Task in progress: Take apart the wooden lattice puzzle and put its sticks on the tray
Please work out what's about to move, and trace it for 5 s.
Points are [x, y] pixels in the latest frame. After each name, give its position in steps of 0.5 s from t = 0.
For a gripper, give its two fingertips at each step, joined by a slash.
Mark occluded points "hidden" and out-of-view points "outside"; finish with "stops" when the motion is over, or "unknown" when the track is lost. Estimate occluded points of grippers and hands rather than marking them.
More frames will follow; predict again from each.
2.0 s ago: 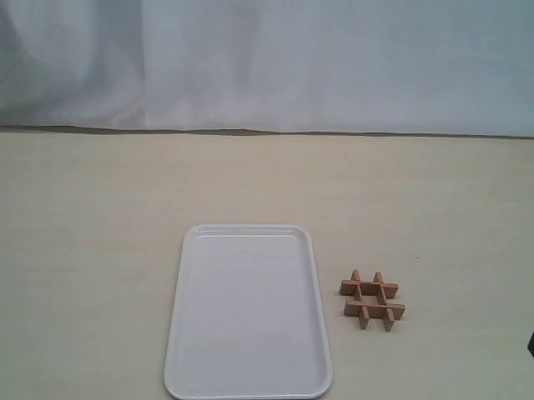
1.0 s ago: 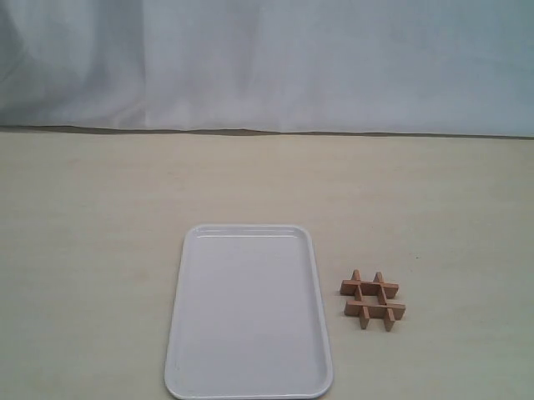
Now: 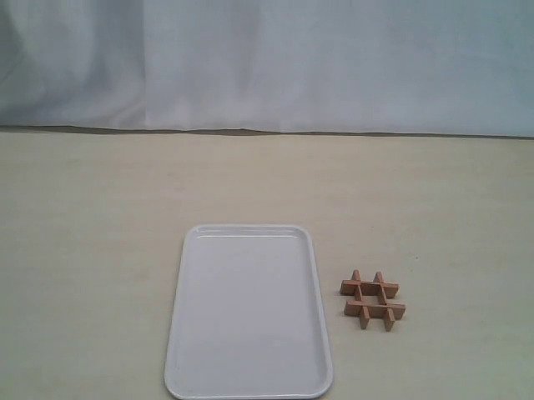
notched wooden stick: [375, 310] [375, 310] [375, 310] [375, 310] [375, 310] [375, 310] [374, 312] [373, 316] [375, 315] [382, 296] hidden
robot's right gripper: outside [532, 104]/outside [434, 256]/[436, 253] [425, 315]/[425, 311] [411, 325]/[409, 294] [403, 334]/[400, 303] [402, 323]/[401, 314] [402, 323]/[402, 316] [405, 329]/[404, 321] [409, 312]/[408, 305] [386, 259]/[387, 252]

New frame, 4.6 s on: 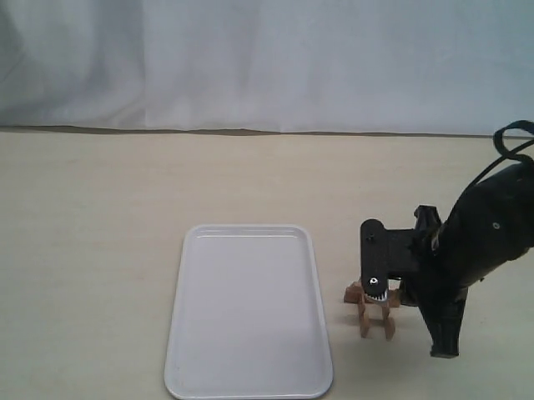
notched wooden stick: [383, 292] hidden hidden hidden hidden [228, 249] stops
robot's right gripper: [410, 303]/[409, 296] [367, 261]/[368, 253] [286, 241]/[288, 235] [255, 250]/[255, 245] [253, 271]/[263, 234] [269, 281]/[284, 239] [430, 292]/[444, 252] [419, 318]/[422, 275] [409, 316]/[408, 284] [397, 309]/[397, 281] [396, 307]/[395, 279]

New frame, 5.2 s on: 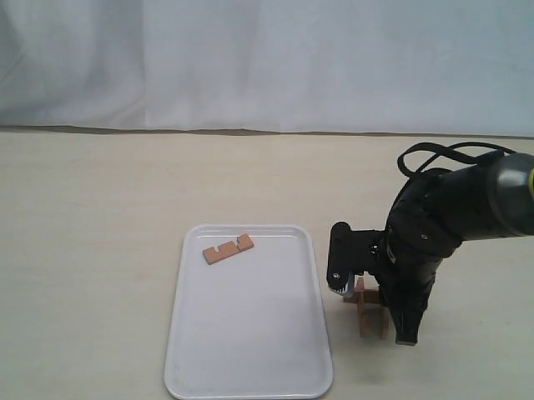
notched wooden stick: [372, 296] [365, 290] [366, 284] [368, 278] [302, 247] hidden [218, 298] stops
notched wooden stick: [361, 307] [352, 300] [352, 297] [353, 296] [361, 299] stops
notched wooden stick: [385, 309] [376, 302] stops
robot's right gripper: [396, 307]/[395, 279] [395, 296]/[395, 290] [396, 291]/[396, 286] [402, 291]/[402, 285] [347, 246]/[347, 241] [257, 254]/[257, 249] [254, 289]/[254, 281] [245, 303]/[257, 266] [324, 272]/[350, 248] [352, 280]/[382, 262] [365, 256]/[398, 242]

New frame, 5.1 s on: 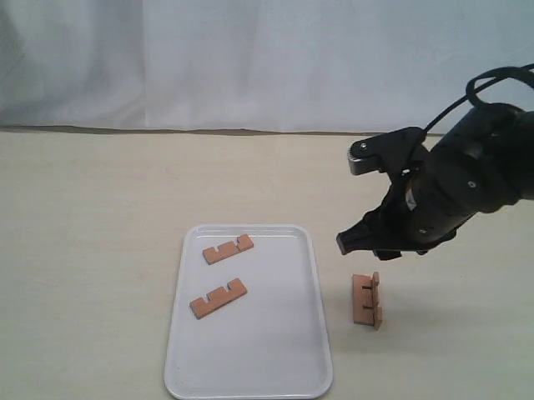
notched wooden stick: [376, 301] [376, 301] [384, 305] [390, 308] [390, 308] [390, 308] [366, 277] [327, 252] [271, 278] [267, 282] [267, 282]
robot's right gripper: [373, 247]/[408, 237] [377, 282]/[411, 275] [363, 281]/[396, 276] [377, 291]/[411, 284] [375, 297]/[408, 292] [374, 303]/[408, 299] [384, 297]/[406, 296] [296, 244]/[317, 238] [260, 282]/[280, 274] [247, 266]/[285, 254] [280, 267]/[321, 251]

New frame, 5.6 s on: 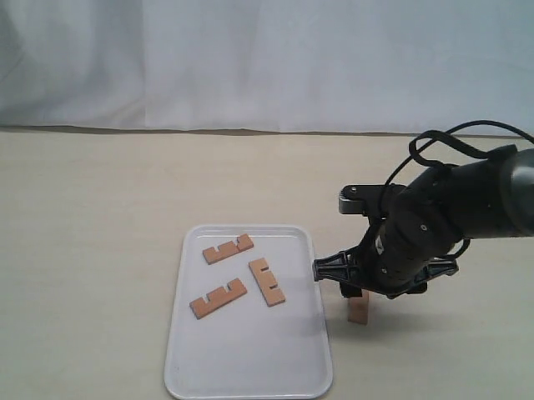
notched wooden stick: [359, 299] [359, 299] [362, 289] [288, 302] [255, 315] [249, 329] [246, 337] stops
robot's right gripper: [346, 290]/[388, 289] [340, 300]/[379, 300] [349, 285]/[371, 284] [266, 277]/[287, 266] [240, 338]/[259, 320] [216, 325]/[252, 295] [280, 274]/[283, 272] [434, 258]/[437, 257] outside outside outside

